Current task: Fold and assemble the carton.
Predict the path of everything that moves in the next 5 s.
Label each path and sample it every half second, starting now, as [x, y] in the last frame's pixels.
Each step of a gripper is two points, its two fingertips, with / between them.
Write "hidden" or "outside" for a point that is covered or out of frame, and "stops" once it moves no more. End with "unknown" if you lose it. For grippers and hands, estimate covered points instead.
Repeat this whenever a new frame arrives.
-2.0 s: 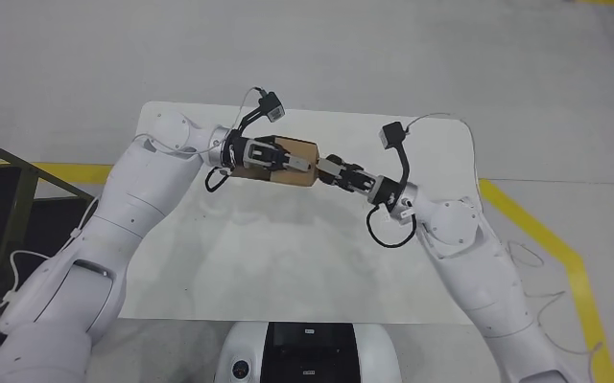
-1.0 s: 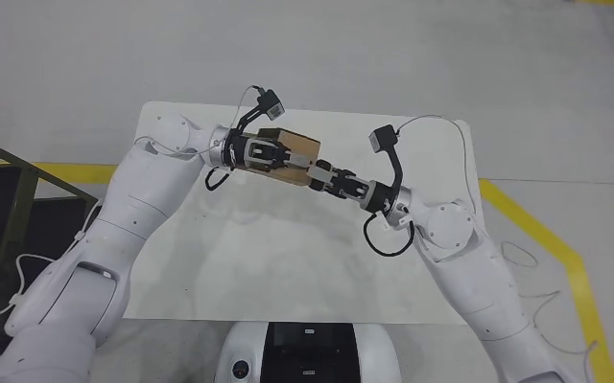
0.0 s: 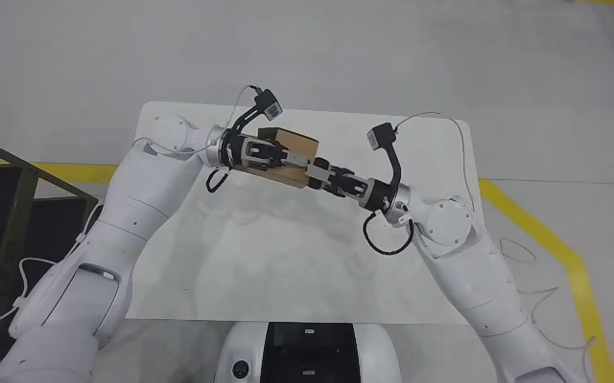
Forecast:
brown cardboard carton: [279, 158] [278, 158] [276, 161] [273, 166] [271, 175] [274, 193] [275, 203] [276, 204] [277, 205] stops
robot's left gripper: [311, 163]/[311, 163] [311, 163]/[311, 163] [310, 164]/[310, 164] [304, 166]/[299, 156] [296, 166]/[287, 149] [289, 167]/[284, 152] [272, 172]/[272, 161] [271, 186]/[275, 178] [270, 186]/[274, 181] [272, 197]/[276, 193] [272, 200]/[275, 196]
robot's right gripper: [302, 169]/[303, 169] [301, 171]/[301, 171] [301, 172]/[301, 172] [302, 171]/[302, 171] [305, 173]/[305, 173] [327, 166]/[327, 173] [330, 176]/[328, 183] [330, 179]/[328, 186] [322, 188]/[321, 193] [320, 192]/[320, 196] [318, 193]/[319, 198]

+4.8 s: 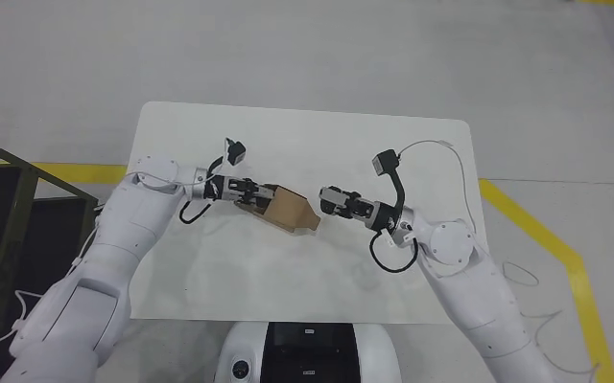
brown cardboard carton: [280, 208] [282, 208] [282, 199] [282, 184] [284, 181] [287, 182] [288, 181] [286, 178] [280, 173] [275, 167] [274, 163]
robot's left gripper: [272, 198]/[275, 194] [277, 199]/[279, 197] [284, 196]/[284, 195] [286, 174]/[286, 174] [286, 171]/[286, 171] [291, 173]/[291, 173] [296, 171]/[295, 171] [290, 166]/[290, 165] [271, 149]/[271, 149] [267, 138]/[267, 138] [278, 147]/[277, 146]
robot's right gripper: [321, 192]/[321, 197] [319, 191]/[320, 196] [320, 190]/[321, 195] [324, 183]/[326, 191] [318, 179]/[325, 190] [307, 182]/[314, 192] [301, 185]/[305, 188] [307, 179]/[310, 184] [329, 180]/[325, 186] [345, 178]/[329, 178] [336, 178]/[325, 174]

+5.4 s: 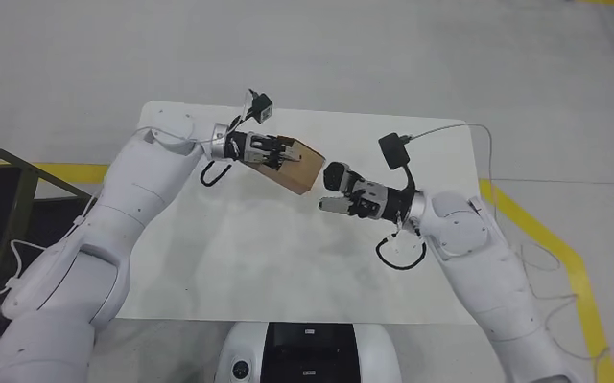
brown cardboard carton: [287, 164] [293, 178] [296, 182] [298, 178] [299, 176] [299, 176] [299, 176] [299, 176] [298, 177] [294, 179] [288, 183]
robot's left gripper: [303, 157]/[303, 157] [309, 178]/[310, 178] [312, 185]/[315, 186] [306, 172]/[339, 175] [304, 148]/[316, 143] [256, 133]/[269, 121] [230, 152]/[234, 139] [227, 156]/[230, 145] stops
robot's right gripper: [320, 207]/[324, 172] [326, 205]/[338, 170] [335, 211]/[347, 178] [334, 214]/[346, 181] [336, 212]/[346, 179] [332, 191]/[341, 169] [325, 182]/[336, 161] [321, 179]/[336, 160] [307, 169]/[322, 153] [300, 173]/[315, 155] [295, 190]/[310, 170]

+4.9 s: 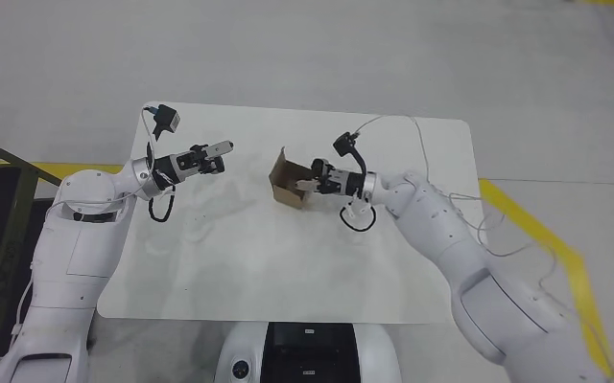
brown cardboard carton: [290, 182] [283, 188] [281, 193] [281, 193] [283, 192] [284, 185] [283, 180] [296, 178] [302, 179] [305, 182] [307, 184]
robot's right gripper: [296, 186]/[311, 166] [293, 211]/[305, 188] [304, 196]/[316, 172] [299, 188]/[321, 172] [290, 188]/[311, 176] [289, 188]/[300, 180] [294, 180]/[294, 179] [304, 172]/[305, 171] [304, 201]/[328, 175] [294, 205]/[327, 165] [267, 237]/[293, 189]

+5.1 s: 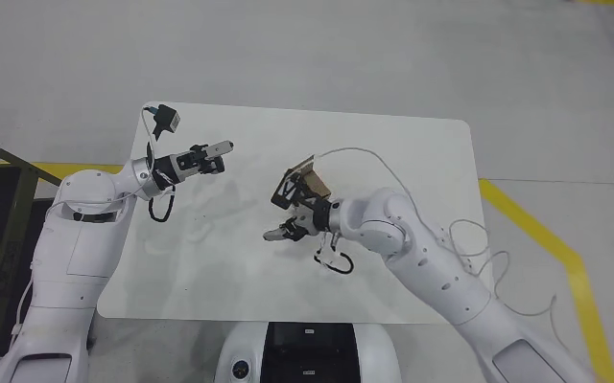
brown cardboard carton: [308, 185] [317, 176] [328, 169] [328, 169] [328, 170] [328, 172] [328, 173] [328, 175] [327, 176] [326, 177] [319, 193]
robot's right gripper: [264, 241]/[288, 193] [269, 226]/[298, 179] [285, 220]/[316, 174] [296, 216]/[327, 170] [293, 218]/[323, 168] [290, 222]/[317, 172] [291, 223]/[318, 173] [298, 214]/[324, 172] [307, 196]/[317, 182] [310, 191]/[311, 191] [295, 217]/[308, 193]

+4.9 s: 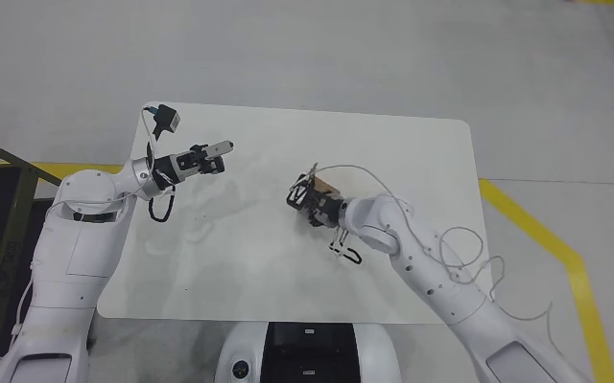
robot's right gripper: [298, 211]/[305, 198] [289, 237]/[312, 185] [284, 222]/[316, 169] [262, 206]/[295, 153] [280, 209]/[313, 161] [292, 214]/[326, 172] [300, 219]/[333, 181] [295, 221]/[325, 176] [323, 214]/[350, 165] [321, 221]/[347, 176] [319, 221]/[342, 177]

